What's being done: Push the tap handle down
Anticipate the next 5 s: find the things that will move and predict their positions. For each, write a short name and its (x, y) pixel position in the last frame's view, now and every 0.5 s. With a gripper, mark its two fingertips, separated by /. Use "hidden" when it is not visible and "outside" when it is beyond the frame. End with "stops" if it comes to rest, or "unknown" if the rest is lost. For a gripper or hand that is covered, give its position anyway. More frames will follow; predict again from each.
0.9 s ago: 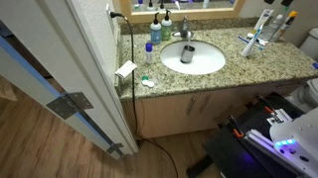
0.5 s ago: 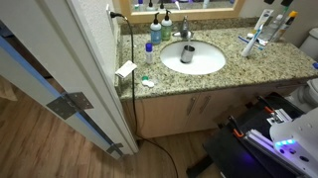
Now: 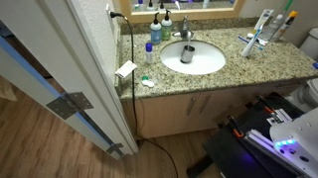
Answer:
black robot gripper: outside outside outside outside (189, 8)/(204, 8) (187, 14)/(202, 13) (181, 17)/(195, 17) (182, 20)/(193, 20) (184, 23)/(191, 23) (186, 25)/(190, 26) (186, 26)/(190, 26)

